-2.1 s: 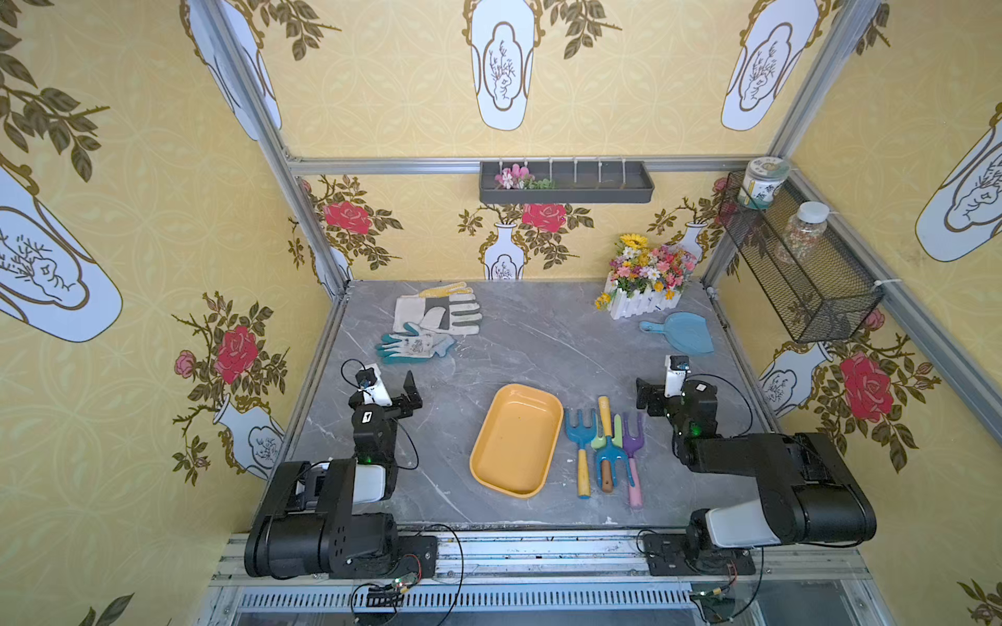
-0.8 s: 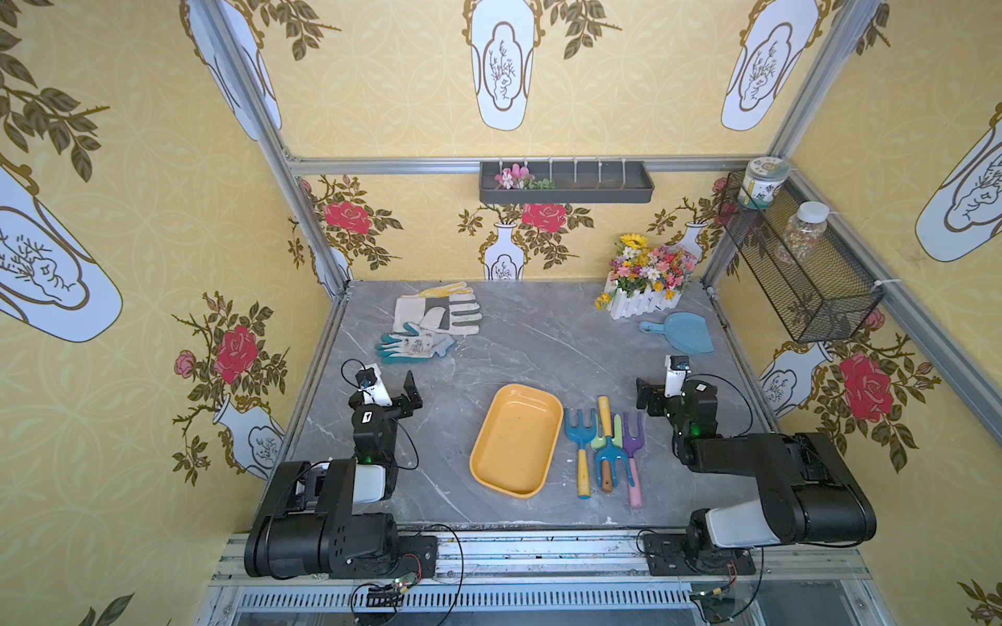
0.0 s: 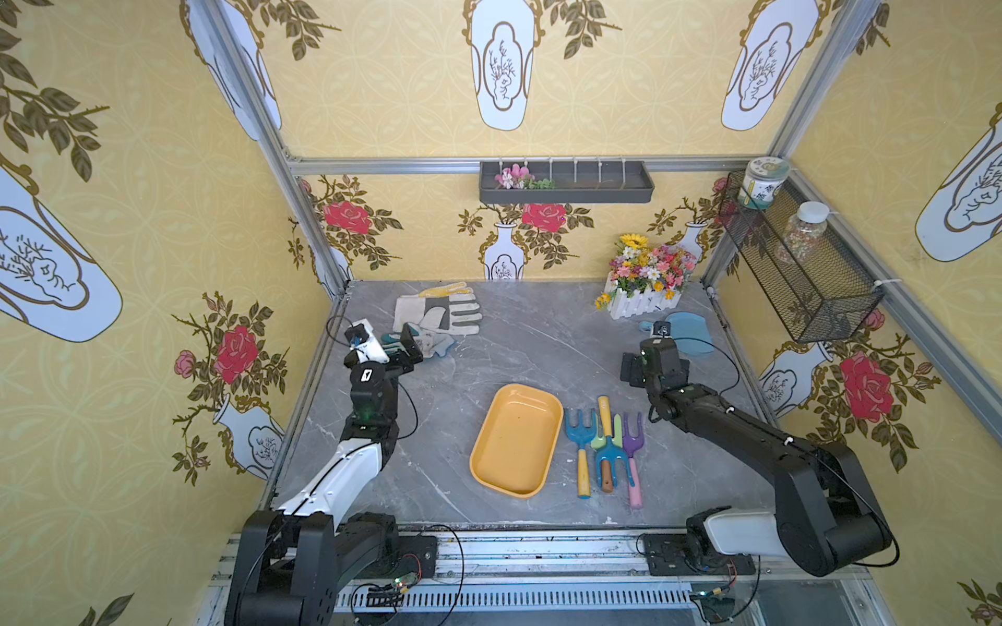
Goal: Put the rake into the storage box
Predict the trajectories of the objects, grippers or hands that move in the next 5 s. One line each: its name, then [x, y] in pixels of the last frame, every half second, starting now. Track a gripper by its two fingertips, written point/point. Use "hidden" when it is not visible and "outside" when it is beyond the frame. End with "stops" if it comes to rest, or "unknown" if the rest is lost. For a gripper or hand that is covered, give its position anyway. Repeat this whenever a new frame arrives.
blue rake with yellow handle: [607, 437] [607, 437] [607, 437] [607, 437] [606, 437] [605, 437] [609, 424] [611, 403] [599, 390] [577, 380] [565, 366]
green rake with wooden handle: [606, 451] [606, 451] [606, 451] [606, 451] [605, 451] [603, 450] [604, 438] [607, 426] stops
robot's left gripper: [364, 338]/[405, 328] [444, 336]/[470, 323] [514, 334]/[549, 335] [500, 334]/[536, 335] [495, 335]/[532, 335] [494, 335]/[531, 335] [501, 334]/[525, 334] [511, 332]/[536, 334] [541, 336]/[564, 343] [559, 348]/[578, 358] [564, 356]/[579, 364]
robot's right gripper: [631, 359]/[669, 363] [584, 381]/[618, 378] [585, 395]/[613, 394] [593, 399]/[621, 402] [588, 402]/[612, 404] [595, 397]/[606, 399] [607, 391]/[616, 392] [611, 359]/[620, 361] [599, 346]/[606, 350] [573, 330]/[580, 333] [566, 317]/[573, 320]

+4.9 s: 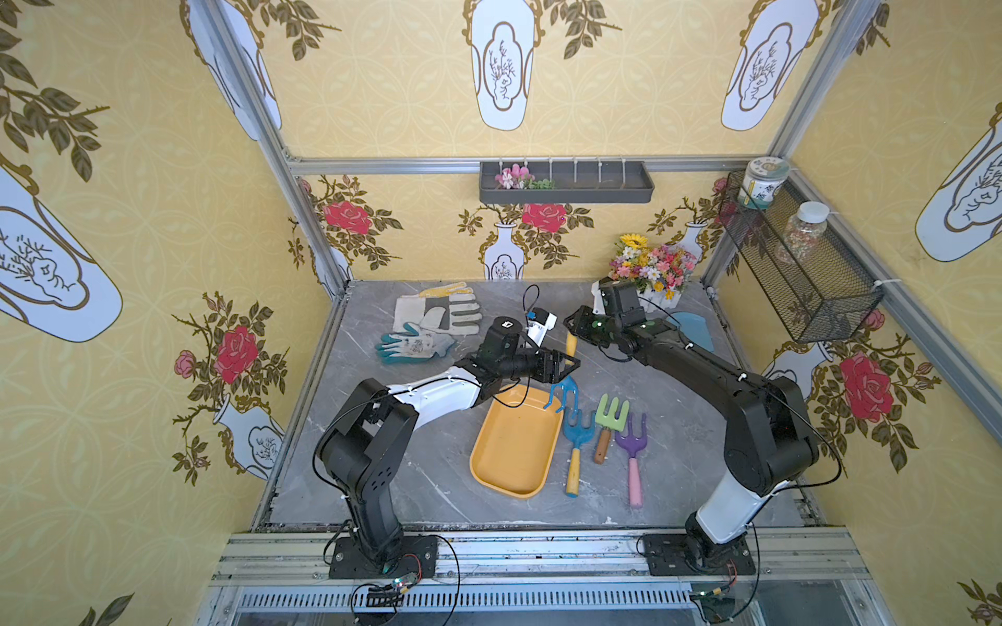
blue rake with yellow handle: [567, 369] [562, 358] [553, 365] [541, 417] [535, 430] [532, 439] [531, 448] [529, 448] [518, 446] [517, 446] [515, 427]
robot's left gripper: [562, 354]/[579, 362] [566, 361]/[567, 362] [555, 367]/[558, 368] [541, 418]/[545, 418] [539, 432]/[542, 433] [534, 440]/[537, 441] [533, 449]/[539, 450] [534, 433]/[558, 439] [526, 424]/[549, 431] [517, 401]/[538, 404] [506, 381]/[527, 382]
robot's right gripper: [566, 321]/[573, 325] [568, 311]/[575, 314] [572, 306]/[590, 315] [594, 320]/[613, 331] [591, 320]/[610, 330] [590, 331]/[609, 342] [592, 335]/[611, 345] [592, 337]/[611, 347] [592, 337]/[611, 346] [595, 335]/[613, 344] [587, 344]/[605, 352]

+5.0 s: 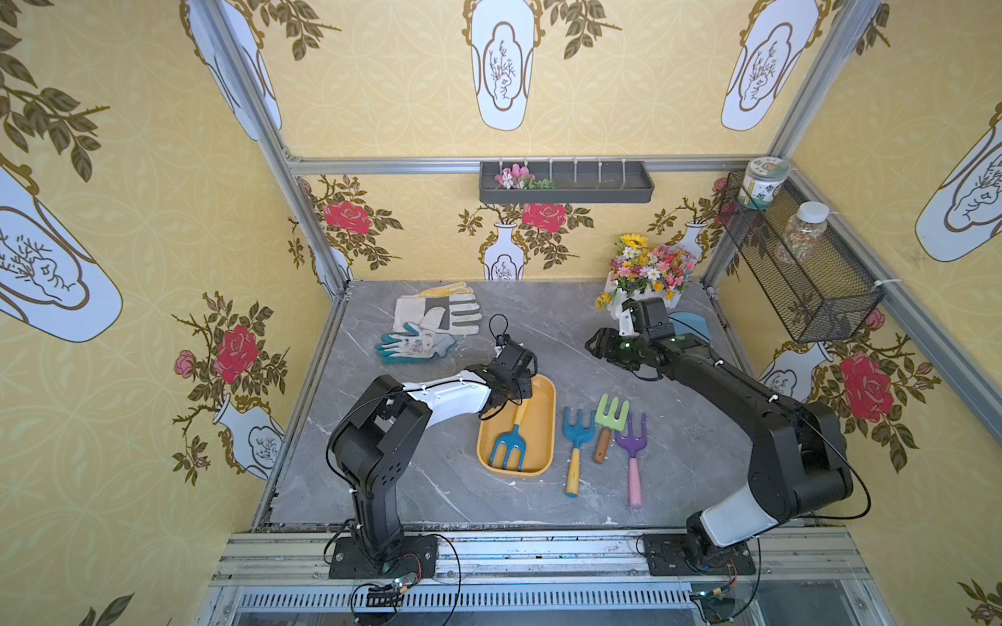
teal rake with yellow handle: [576, 449] [576, 449] [576, 449] [577, 449] [579, 450] [580, 423] [571, 398] [552, 386] [543, 383] [534, 390] [530, 406]
robot's left gripper: [506, 381]/[527, 382] [507, 350]/[532, 349] [497, 356]/[524, 351] [497, 350]/[525, 347] [496, 351]/[524, 348] [496, 353]/[523, 350] [509, 355]/[538, 353] [520, 354]/[546, 354] [541, 359]/[542, 359] [538, 363]/[540, 363] [529, 383]/[532, 384]
robot's right gripper: [587, 344]/[605, 352] [569, 410]/[591, 410] [560, 459]/[582, 456] [561, 467]/[583, 464] [576, 469]/[587, 467] [577, 449]/[584, 449] [570, 404]/[577, 404] [543, 399]/[550, 398] [539, 399]/[547, 398] [540, 395]/[560, 394] [545, 398]/[566, 397]

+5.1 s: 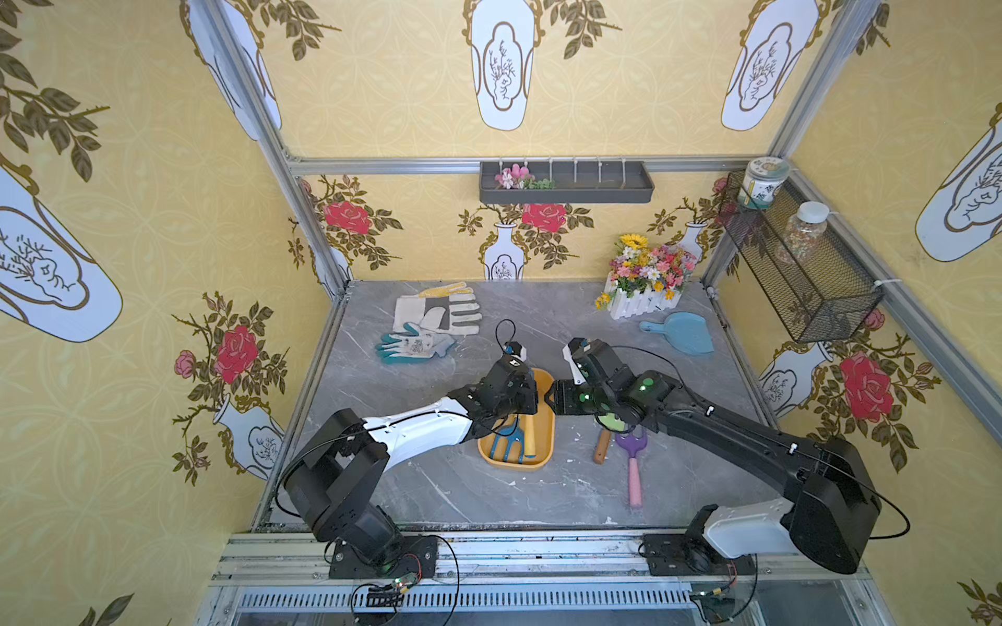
green rake with wooden handle: [607, 426] [607, 426] [607, 426] [607, 426] [603, 426] [586, 401] [558, 388] [541, 389] [524, 403] [519, 414] [523, 421]
purple rake with pink handle: [632, 457] [632, 457] [632, 457] [632, 457] [624, 438] stops
robot's left gripper: [532, 387]/[534, 387] [536, 393]/[538, 394] [529, 392]/[549, 396] [522, 380]/[545, 384] [508, 375]/[534, 376] [523, 373]/[551, 377] [533, 375]/[559, 380] [545, 375]/[547, 376] [521, 389]/[523, 389] [511, 395]/[517, 396] [491, 384]/[520, 384]
robot's right gripper: [546, 398]/[567, 397] [550, 399]/[571, 399] [576, 413]/[602, 417] [589, 438]/[616, 443] [597, 440]/[602, 441] [582, 415]/[591, 417] [548, 409]/[556, 409] [540, 407]/[549, 406] [530, 411]/[550, 409] [534, 414]/[555, 413] [563, 410]/[592, 415]

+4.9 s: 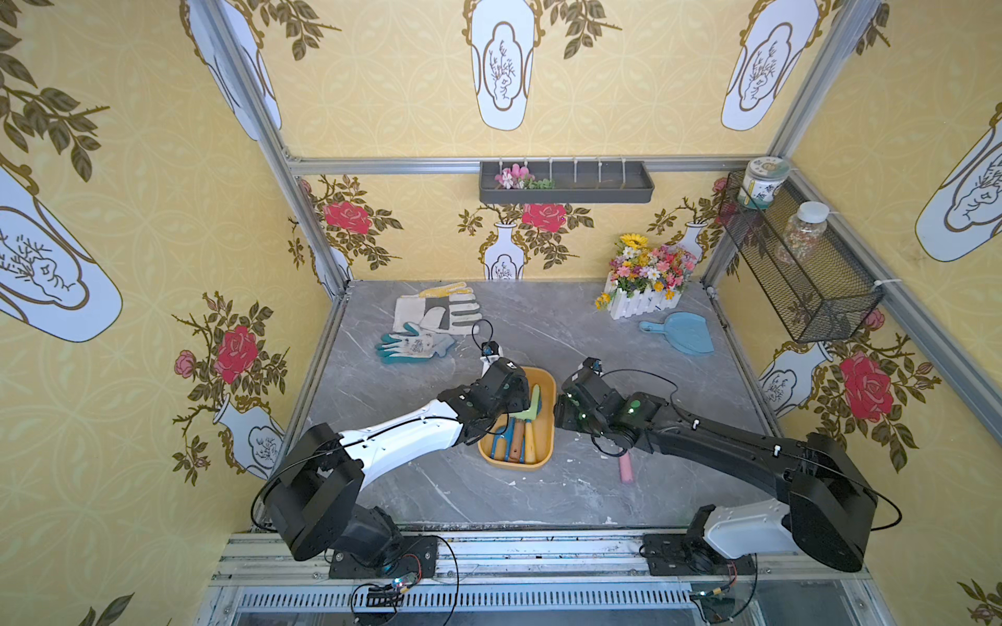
purple rake with pink handle: [622, 437] [622, 437] [622, 437] [589, 418] [556, 399] [540, 390] [542, 391] [521, 412] [509, 406] [504, 413] [503, 415]
robot's left gripper: [495, 386]/[523, 386] [487, 385]/[517, 384] [486, 384]/[516, 383] [500, 384]/[532, 383] [533, 376]/[562, 379] [526, 376]/[549, 378] [548, 369]/[548, 369] [528, 390]/[530, 390] [509, 385]/[512, 385] [504, 393]/[506, 393] [501, 397]/[504, 397]
robot's right gripper: [554, 410]/[580, 414] [605, 429]/[637, 443] [614, 454]/[634, 462] [597, 449]/[605, 451] [550, 421]/[558, 422] [538, 412]/[545, 412] [536, 414]/[544, 413] [537, 403]/[554, 403] [551, 401]/[569, 401] stops

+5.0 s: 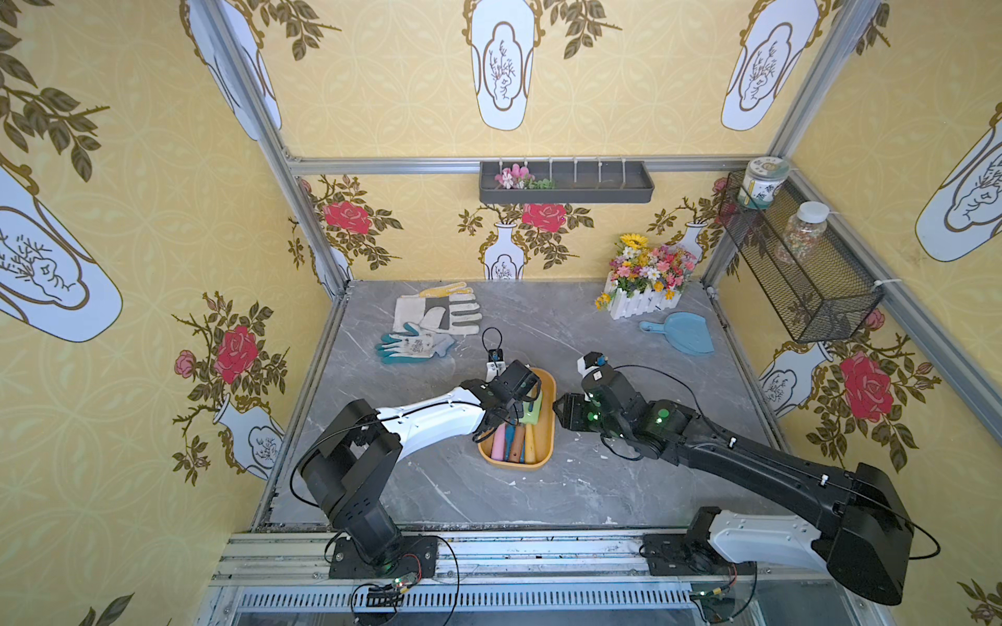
robot's left gripper: [501, 397]/[504, 397] [495, 400]/[518, 402] [489, 389]/[517, 389] [485, 385]/[517, 385] [489, 383]/[521, 383] [453, 365]/[494, 362] [363, 382]/[404, 370] [342, 401]/[380, 379] [350, 394]/[389, 377] [356, 394]/[397, 381] [357, 387]/[398, 374]
robot's right gripper: [554, 406]/[572, 407] [555, 407]/[573, 408] [556, 408]/[574, 410] [577, 398]/[596, 402] [610, 385]/[630, 392] [647, 374]/[668, 383] [652, 373]/[691, 383] [642, 382]/[679, 384] [636, 382]/[671, 380] stops

